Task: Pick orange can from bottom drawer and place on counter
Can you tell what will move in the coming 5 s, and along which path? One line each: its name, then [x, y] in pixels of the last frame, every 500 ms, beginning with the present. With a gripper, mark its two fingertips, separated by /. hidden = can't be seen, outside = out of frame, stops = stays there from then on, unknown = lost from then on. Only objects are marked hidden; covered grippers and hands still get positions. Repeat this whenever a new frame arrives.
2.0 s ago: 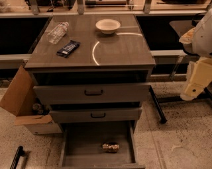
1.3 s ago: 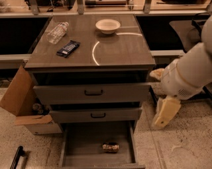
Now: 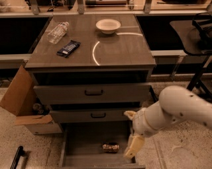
robot gripper: [124, 113]/[127, 157] [114, 126]/[115, 165] [114, 128]/[114, 167] [112, 129]/[111, 167] [107, 132]/[105, 166] [105, 137]/[102, 168] [106, 138]/[103, 168] [109, 136]/[108, 166] [113, 133]/[113, 162] [114, 131]/[115, 158] [112, 132]/[113, 159]

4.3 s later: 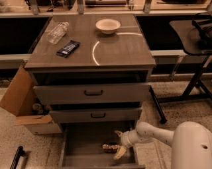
orange can: [110, 148] [110, 148] [110, 148] [110, 148] [110, 148] [110, 148] [110, 148] [110, 148] [110, 148] [113, 143] [117, 136]
robot gripper: [115, 131]/[115, 159] [112, 132]/[114, 158] [111, 133]/[113, 159] [110, 135]/[112, 160] [109, 138]/[110, 159] [108, 140]/[108, 157] [108, 141]/[108, 155] [108, 141]/[108, 154] [108, 142]/[108, 153] [111, 136]/[112, 149] [114, 129]/[117, 142]

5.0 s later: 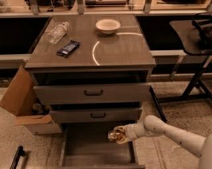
orange can: [117, 136] [117, 135] [119, 134] [123, 131] [126, 129] [133, 123] [146, 110] [164, 94] [167, 89] [161, 77] [149, 59]
robot gripper: [114, 129]/[117, 142] [114, 129]/[117, 142] [116, 127]/[119, 141] [119, 124]/[123, 138] [122, 121]/[127, 136] [128, 115]/[134, 130] [140, 102]/[146, 119] [157, 85]/[164, 104] [160, 80]/[167, 99] [154, 68]/[161, 88] [142, 49]/[148, 69]

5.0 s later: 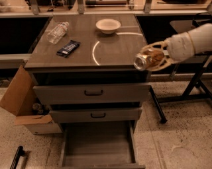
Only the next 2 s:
orange can: [149, 59] [137, 52] [126, 45] [124, 43] [123, 42]
robot gripper: [142, 49]/[148, 69] [131, 43]/[138, 62] [120, 37]/[128, 54] [119, 35]/[126, 52] [118, 34]/[124, 50]

